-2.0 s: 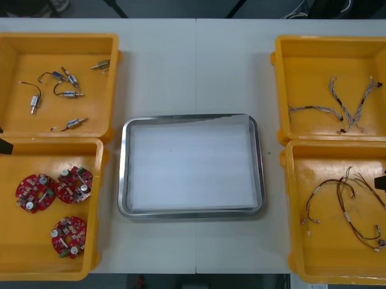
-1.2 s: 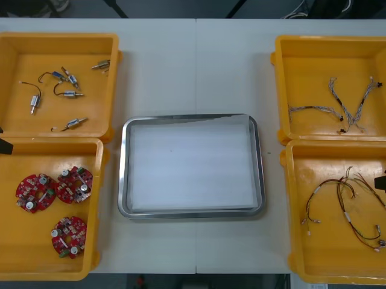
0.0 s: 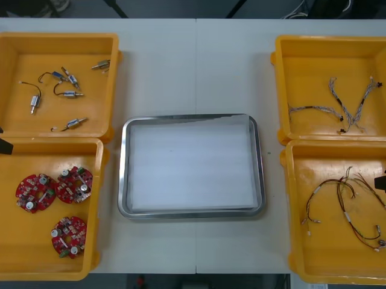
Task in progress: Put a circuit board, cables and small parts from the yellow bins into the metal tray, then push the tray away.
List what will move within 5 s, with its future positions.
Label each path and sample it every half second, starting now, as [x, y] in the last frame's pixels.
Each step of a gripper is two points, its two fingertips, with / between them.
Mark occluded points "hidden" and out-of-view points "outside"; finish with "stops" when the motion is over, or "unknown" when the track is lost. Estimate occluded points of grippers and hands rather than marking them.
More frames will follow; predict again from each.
left gripper: [12, 150]/[2, 131] [12, 150]/[2, 131] [12, 150]/[2, 131] [15, 158]/[6, 140] [18, 166]/[10, 149] [21, 175]/[13, 158] [30, 187]/[24, 172] [37, 195]/[32, 182] [43, 199]/[38, 187] [45, 203]/[41, 191] [47, 207]/[43, 195]
right gripper: [375, 184]/[385, 171] [375, 184]/[385, 171] [375, 184]/[385, 171] outside outside outside outside [385, 201]/[385, 193] [381, 205]/[385, 197] [376, 211]/[385, 203] [373, 216]/[385, 209]

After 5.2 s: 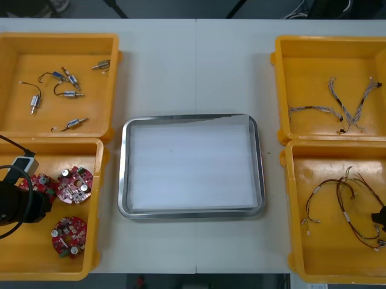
round red circuit board: [37, 192] [39, 192] [23, 190] [12, 177] [46, 161] [89, 151] [125, 162] [150, 176] [154, 183] stops
multicoloured cable harness: [377, 212] [377, 210] [381, 201] [385, 184] [383, 164] [379, 149] [371, 158] [368, 161] [367, 162] [368, 162] [371, 158]
left gripper: [49, 208]/[44, 196] [46, 204]/[44, 197] [30, 200]/[28, 194] [16, 186]/[14, 180] [50, 171]/[48, 165] [96, 161]/[93, 155] [135, 173]/[132, 167] [157, 186]/[155, 180] [162, 195]/[158, 187] [164, 195]/[158, 183] [154, 182]/[148, 167]
right gripper: [372, 217]/[385, 211] [380, 214]/[385, 211] outside outside outside outside outside [383, 164]/[385, 161] [381, 165]/[385, 162] [382, 165]/[385, 162] outside

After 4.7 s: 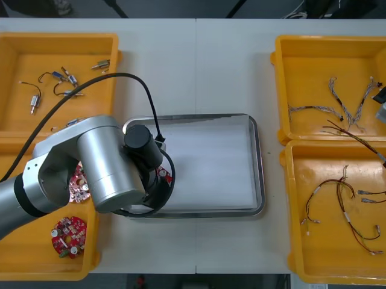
multicoloured cable harness: [369, 161] [373, 155] [319, 152] [248, 158] [215, 169] [210, 175] [209, 180] stops
small silver solenoid with wire: [34, 99] [34, 99] [34, 99] [34, 99] [34, 99] [34, 99] [34, 99] [34, 98] [33, 94] [32, 89] [39, 88]
left gripper: [164, 194]/[157, 180] [147, 175]/[141, 158] [99, 136]/[97, 117] [47, 113]/[44, 92] [28, 98]/[23, 76] [31, 97]/[24, 81] [38, 101]/[29, 90] [43, 103]/[32, 97] [41, 98]/[31, 93] [39, 93]/[30, 89] [44, 92]/[37, 89]
right gripper: [383, 165]/[385, 162] outside [322, 148]/[325, 144] [263, 151]/[265, 147] [224, 165]/[225, 161] [217, 173]/[217, 167] [215, 179]/[214, 169] [220, 179]/[218, 167] [250, 156]/[252, 144] [281, 134]/[286, 122] [310, 114]/[318, 100]

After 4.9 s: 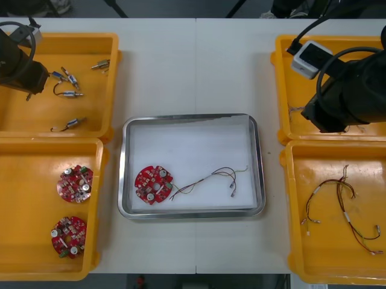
small silver solenoid with wire: [31, 85] [70, 101] [108, 118] [140, 132] [145, 139] [150, 142] stops
grey twisted cable: [364, 102] [364, 102] [364, 102] [364, 102] [364, 102] [364, 102] [364, 102] [364, 102] [364, 102] [367, 98] [373, 90]
left gripper: [37, 89]/[30, 86] [75, 105]/[68, 102] [113, 120]/[106, 118] [145, 134]/[137, 133] [149, 141]/[143, 139] [156, 143]/[145, 140] [147, 133]/[130, 129] [115, 107]/[92, 110] [86, 82]/[62, 90] [73, 72]/[52, 82] [67, 69]/[48, 80]
right gripper: [305, 116]/[314, 104] [330, 104]/[338, 88] [355, 93]/[362, 73] [375, 82]/[381, 61] [377, 77]/[383, 61] [374, 74]/[383, 66] [366, 82]/[383, 85] [359, 94]/[380, 102] [354, 102]/[373, 111] [357, 100]/[373, 108] [367, 93]/[377, 99]

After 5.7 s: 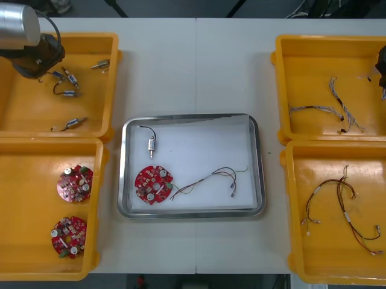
grey twisted cable: [382, 79] [339, 72] [295, 74] [245, 110] [215, 135] [212, 141] [210, 147] stops
small blue solenoid with wire: [55, 76] [55, 76] [55, 76] [54, 77] [52, 75] [50, 69] [50, 64] [56, 65] [64, 72] [71, 80] [99, 99]
left gripper: [58, 66]/[43, 77] [59, 70]/[48, 80] [59, 73]/[51, 82] [58, 74]/[52, 82] [56, 73]/[51, 79] [54, 68]/[49, 73] [54, 64]/[49, 69] [61, 66]/[54, 71] [69, 73]/[61, 77] [77, 79]/[68, 81] [105, 97]/[97, 98]
right gripper: [380, 83]/[384, 85] [341, 77]/[344, 76] [300, 80]/[303, 76] [251, 114]/[253, 110] [221, 138]/[222, 133] [218, 145]/[219, 139] [216, 150]/[217, 142] [218, 142]/[220, 127] [236, 124]/[234, 106] [288, 114]/[282, 100] [331, 129]/[327, 117]

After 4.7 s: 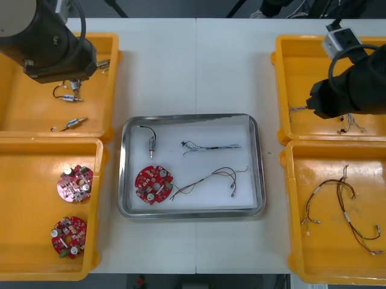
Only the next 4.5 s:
small blue solenoid with wire: [74, 82] [117, 109] [160, 136] [169, 142] stops
left gripper: [80, 79]/[71, 82] [123, 108]/[114, 109] [166, 137]/[158, 137] [167, 136]/[156, 136] [158, 129]/[142, 128] [148, 121]/[128, 120] [93, 116]/[80, 106] [32, 117]/[28, 97] [1, 132]/[0, 112] outside
right gripper: [315, 114]/[308, 102] [341, 139]/[340, 127] [366, 165]/[373, 152] [363, 171]/[374, 165] [352, 173]/[366, 176] [342, 174]/[359, 186] [290, 179]/[302, 190] [232, 187]/[237, 194] [194, 206]/[196, 210] [183, 222]/[185, 226]

